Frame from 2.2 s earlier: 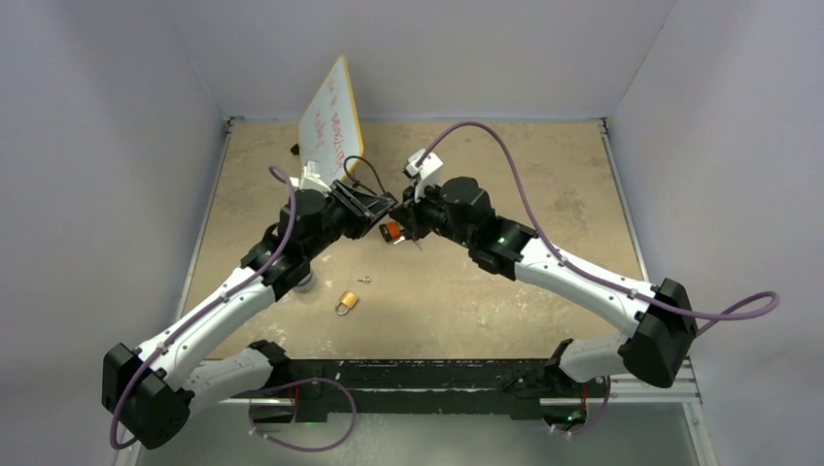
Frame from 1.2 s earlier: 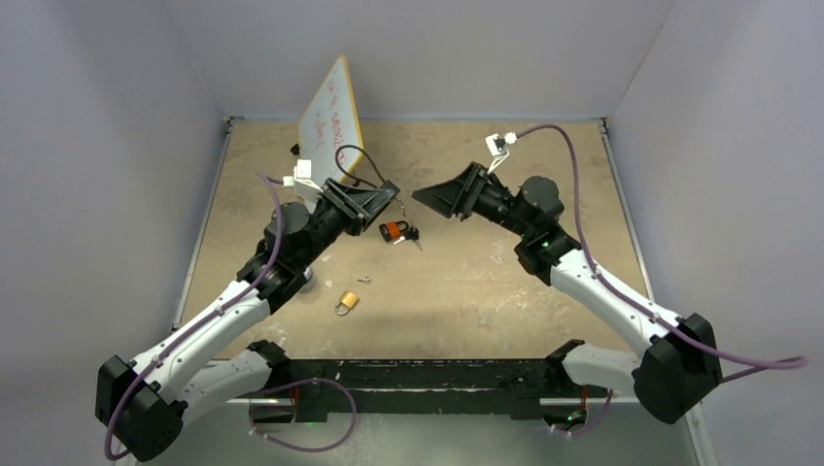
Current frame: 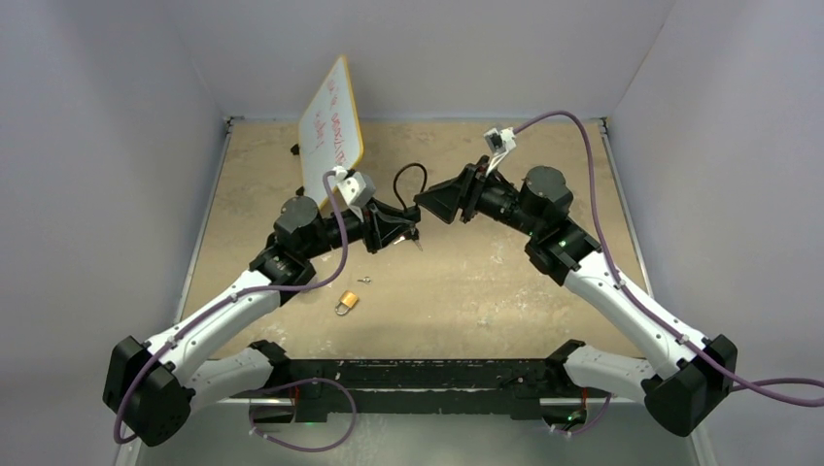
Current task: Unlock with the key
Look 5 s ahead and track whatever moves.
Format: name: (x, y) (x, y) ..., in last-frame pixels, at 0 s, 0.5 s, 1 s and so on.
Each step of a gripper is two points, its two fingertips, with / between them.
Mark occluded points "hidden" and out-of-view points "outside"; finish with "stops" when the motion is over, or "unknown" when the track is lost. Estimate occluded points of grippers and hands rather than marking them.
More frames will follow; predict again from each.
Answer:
black cable lock: (409, 197) (416, 202) (407, 183) (410, 185) (416, 185) (417, 189) (419, 197) (420, 203) (425, 194) (427, 197) (429, 200)
robot's left gripper: (409, 215)/(413, 221) (414, 219)/(417, 226) (402, 202)/(408, 207) (405, 207)/(410, 212) (402, 208)/(407, 213) (397, 209)/(403, 214) (393, 213)/(398, 218) (391, 209)/(396, 213) (398, 206)/(405, 212) (406, 211)/(420, 225) (421, 216)/(423, 219)
robot's right gripper: (416, 195)/(428, 187) (415, 193)/(423, 188) (411, 194)/(426, 185) (395, 188)/(402, 185) (409, 180)/(409, 180) (408, 183)/(408, 183) (416, 185)/(416, 185) (419, 187)/(419, 187) (422, 179)/(422, 179) (424, 185)/(424, 185) (421, 190)/(421, 190)

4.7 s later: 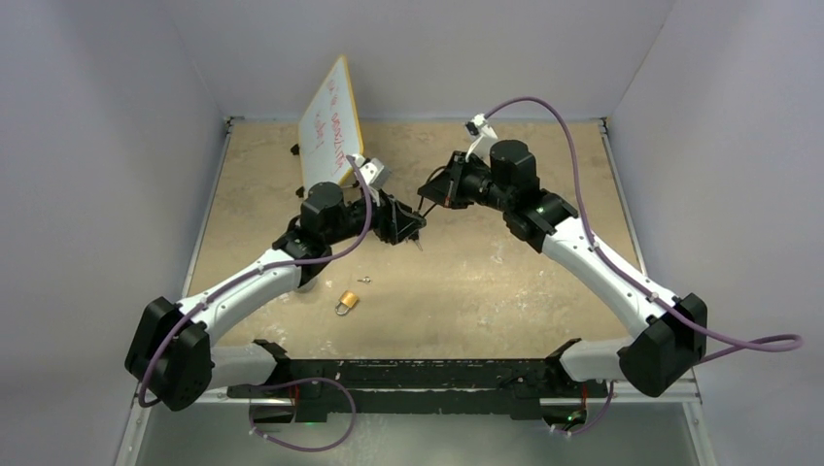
black cable lock: (429, 198) (430, 202) (430, 207) (432, 207) (438, 223) (480, 219) stops
robot's left gripper: (413, 209)/(424, 220) (414, 217)/(418, 221) (408, 216)/(412, 220) (404, 220)/(409, 223) (422, 225)/(426, 227) (466, 234)/(471, 234) (448, 230)/(470, 229) (391, 214)/(415, 213) (312, 236)/(334, 227) (287, 258)/(308, 245) (287, 261)/(308, 248)
robot's right gripper: (421, 189)/(421, 189) (425, 196)/(425, 196) (437, 186)/(437, 186) (435, 179)/(439, 181) (469, 167)/(490, 182) (492, 189)/(515, 203) (490, 216)/(513, 227) (442, 234)/(458, 236) (366, 268)/(380, 262) (364, 277)/(372, 273) (368, 275)/(368, 275)

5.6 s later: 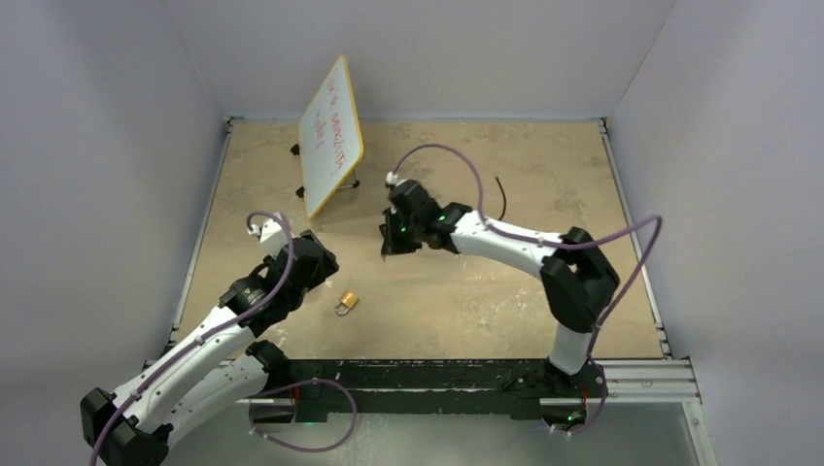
small silver key: (384, 257) (393, 250) (401, 242) (407, 236) (406, 236) (405, 236) (403, 238) (405, 251) (405, 261) (402, 261) (400, 242)
robot's left gripper: (310, 268)/(331, 255) (364, 239)/(383, 240) (397, 227)/(409, 243) (411, 236)/(415, 244) (413, 239)/(416, 246) (415, 240)/(416, 242) (415, 248)/(415, 249) (406, 267)/(406, 268) (406, 268)/(406, 269) (405, 267)/(405, 268) (393, 240)/(402, 268)
robot's right gripper: (383, 251)/(383, 251) (397, 217)/(397, 217) (407, 226)/(407, 226) (411, 232)/(411, 232) (411, 227)/(411, 227) (410, 227)/(410, 227) (406, 232)/(418, 234) (406, 249)/(409, 245) (405, 257)/(407, 252) (405, 256)/(405, 256) (401, 240)/(401, 240)

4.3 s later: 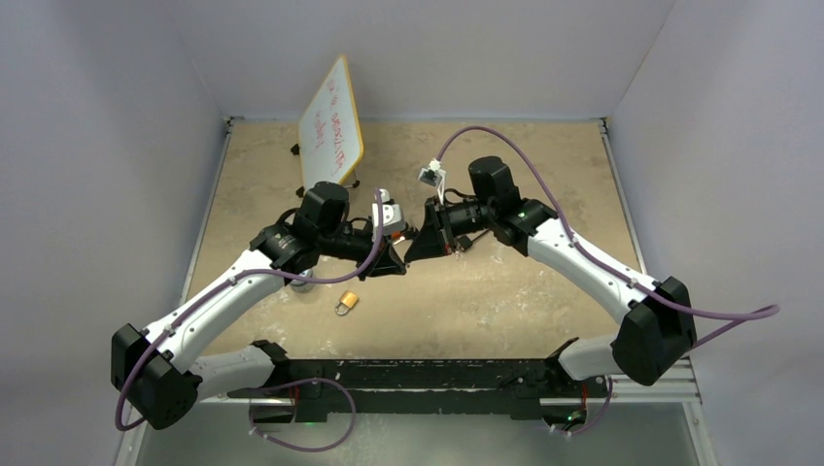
small silver key: (404, 264) (398, 256) (404, 219) (407, 188) (406, 177) (406, 176) (407, 176) (409, 174) (416, 211) (416, 233) (416, 233)
robot's left gripper: (406, 268)/(406, 270) (402, 254)/(404, 265) (373, 225)/(390, 253) (371, 185)/(385, 179) (392, 175)/(396, 172) (401, 175)/(403, 173) (401, 175)/(402, 175) (399, 169)/(400, 170) (411, 209)/(411, 210) (413, 227)/(414, 229) (414, 231)/(414, 233)
robot's right gripper: (405, 256)/(405, 256) (401, 248)/(401, 248) (407, 216)/(407, 216) (416, 175)/(416, 175) (416, 169)/(416, 169) (412, 171)/(412, 171) (412, 171)/(412, 171) (412, 179)/(411, 183) (425, 199)/(425, 195) (417, 227)/(416, 220) (419, 235)/(419, 232)

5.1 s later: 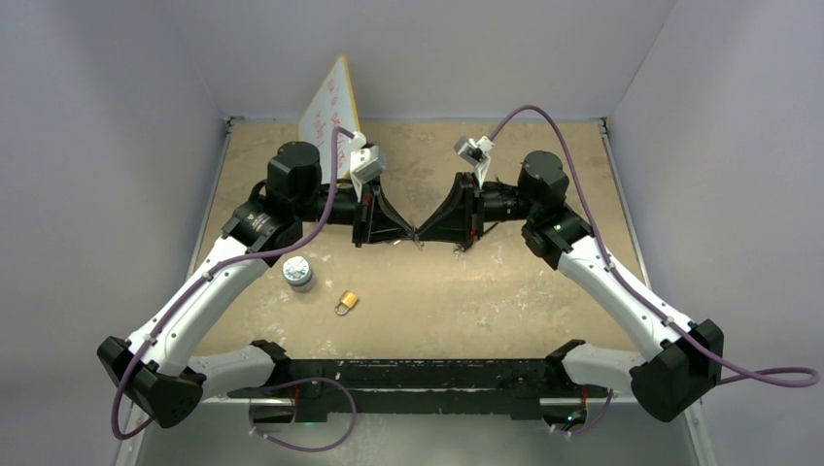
small silver key: (416, 233) (417, 233) (417, 233) (419, 237) (420, 241) (423, 248) (425, 254) (426, 254) (427, 255) (420, 258) (420, 259)
robot's left gripper: (414, 231)/(414, 233) (417, 228)/(417, 230) (417, 227)/(417, 228) (379, 194)/(401, 213) (321, 278)/(350, 262) (342, 309)/(367, 284) (346, 311)/(369, 284) (332, 299)/(357, 279) (329, 307)/(357, 286) (340, 308)/(358, 293) (351, 306)/(364, 298)
robot's right gripper: (419, 234)/(419, 231) (419, 233)/(419, 232) (419, 231)/(419, 231) (419, 232)/(419, 232) (423, 238)/(423, 238) (425, 246)/(425, 246) (426, 250)/(426, 250) (427, 248)/(427, 248) (426, 252)/(426, 252) (422, 257)/(422, 257) (423, 259)/(423, 259)

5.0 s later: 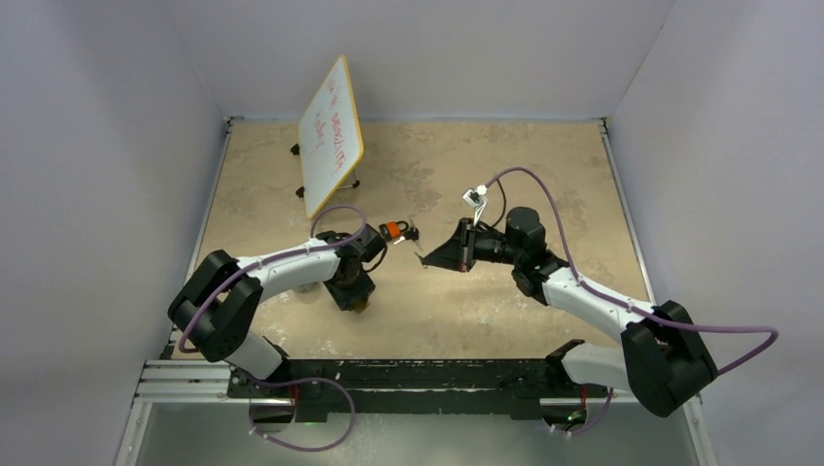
small silver key: (420, 259) (428, 281) (428, 288) (425, 286) (424, 285) (423, 284) (422, 282) (421, 279) (419, 274) (418, 269) (417, 268)
brass padlock: (358, 301) (397, 275) (406, 272) (409, 274) (409, 272) (408, 270) (406, 270) (404, 271) (395, 275) (387, 279) (384, 290)
robot's left gripper: (351, 306)/(364, 298) (392, 278)/(405, 271) (406, 276)/(418, 268) (407, 279)/(419, 270) (408, 278)/(419, 269) (407, 275)/(418, 265) (406, 277)/(417, 267) (403, 276)/(413, 265) (399, 275)/(407, 262) (386, 278)/(395, 265) (375, 298)/(392, 281)
robot's right gripper: (423, 259)/(423, 259) (432, 281)/(432, 281) (430, 289)/(430, 289) (426, 285)/(426, 285) (425, 284)/(425, 284) (425, 283)/(425, 283) (424, 282)/(424, 282) (422, 275)/(422, 275) (413, 264)/(413, 264) (420, 265)/(420, 265) (421, 259)/(421, 259)

